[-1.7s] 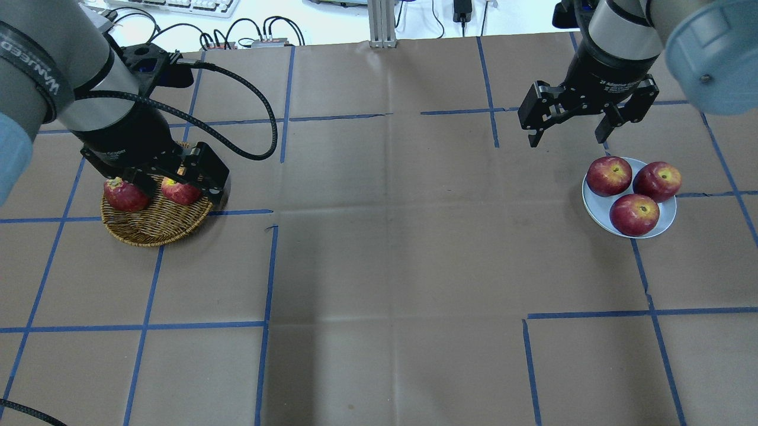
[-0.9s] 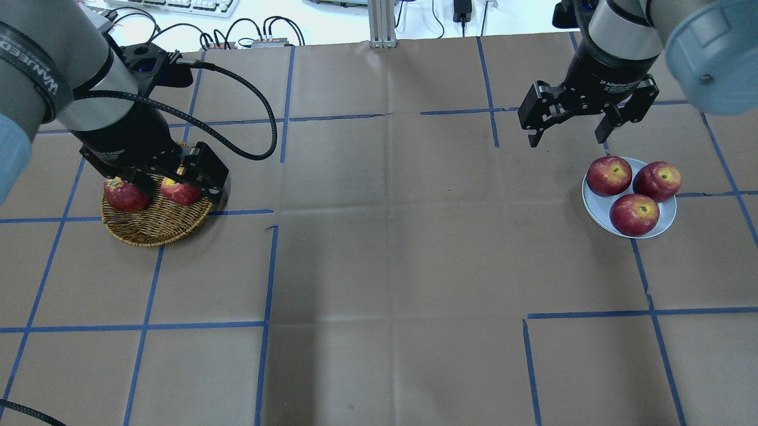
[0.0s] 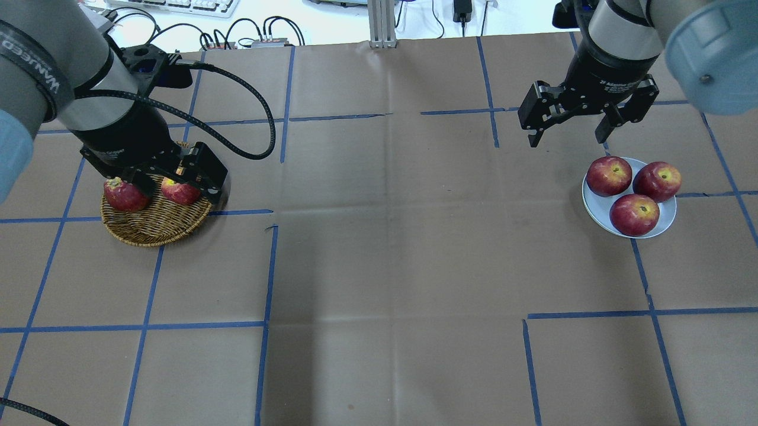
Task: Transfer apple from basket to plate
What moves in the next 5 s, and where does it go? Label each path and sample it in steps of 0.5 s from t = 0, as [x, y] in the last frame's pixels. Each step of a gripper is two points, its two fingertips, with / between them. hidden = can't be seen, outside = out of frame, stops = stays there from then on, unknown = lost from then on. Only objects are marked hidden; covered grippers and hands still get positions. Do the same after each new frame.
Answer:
red and yellow apple: [181, 187] [181, 187] [181, 187] [181, 187] [181, 187] [181, 187] [181, 187] [177, 187] [171, 175] [235, 163] [318, 174]
robot's left gripper: [157, 191]/[217, 198] [162, 182]/[218, 191] [168, 171]/[219, 180] [161, 175]/[206, 185] [160, 178]/[200, 188] [155, 172]/[193, 183] [164, 181]/[198, 191] [168, 186]/[197, 194] [168, 178]/[188, 183] [226, 162]/[249, 166] [311, 176]/[335, 178]

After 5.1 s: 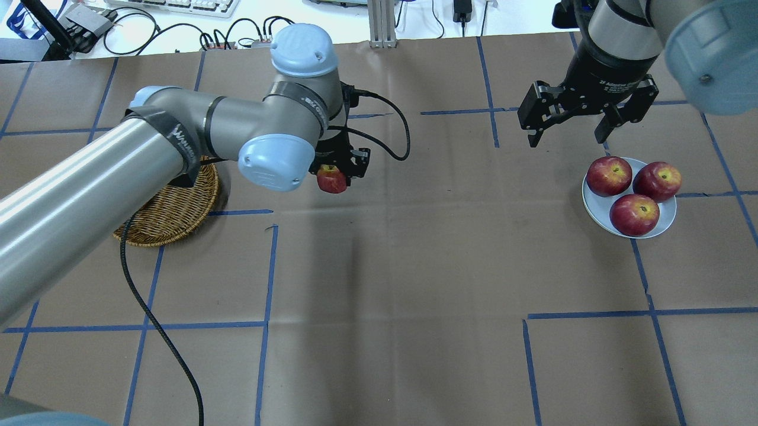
red and yellow apple: [333, 178] [359, 184] [378, 189] [380, 190] stops
robot's left gripper: [323, 178]/[347, 181] [359, 185]/[382, 188] [369, 191]/[391, 194] [368, 192]/[394, 195] [355, 172]/[398, 177] [305, 157]/[358, 162] [218, 153]/[279, 158] [190, 138]/[255, 142] stops
robot's right gripper: [534, 141]/[595, 138] [534, 142]/[595, 139] [534, 141]/[595, 138] [534, 142]/[595, 139] [534, 142]/[595, 139] [533, 137]/[594, 134] [501, 130]/[560, 130] [414, 143]/[464, 145] [375, 164]/[418, 167] [368, 181]/[407, 184] [373, 187]/[402, 189]

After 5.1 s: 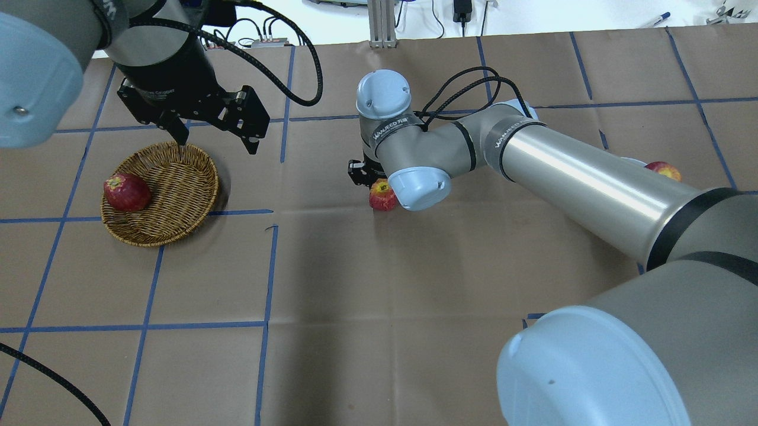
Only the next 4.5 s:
red and yellow apple: [384, 194] [464, 170] [545, 145] [591, 146] [622, 160] [650, 173] stops
robot's right gripper: [374, 186]/[400, 188] [398, 162]/[423, 164] [512, 134]/[541, 134] [618, 139]/[647, 138] [636, 160]/[662, 158] [633, 169]/[659, 166] [631, 169]/[659, 166] [630, 164]/[672, 160] [635, 142]/[685, 137] [587, 133]/[643, 130]

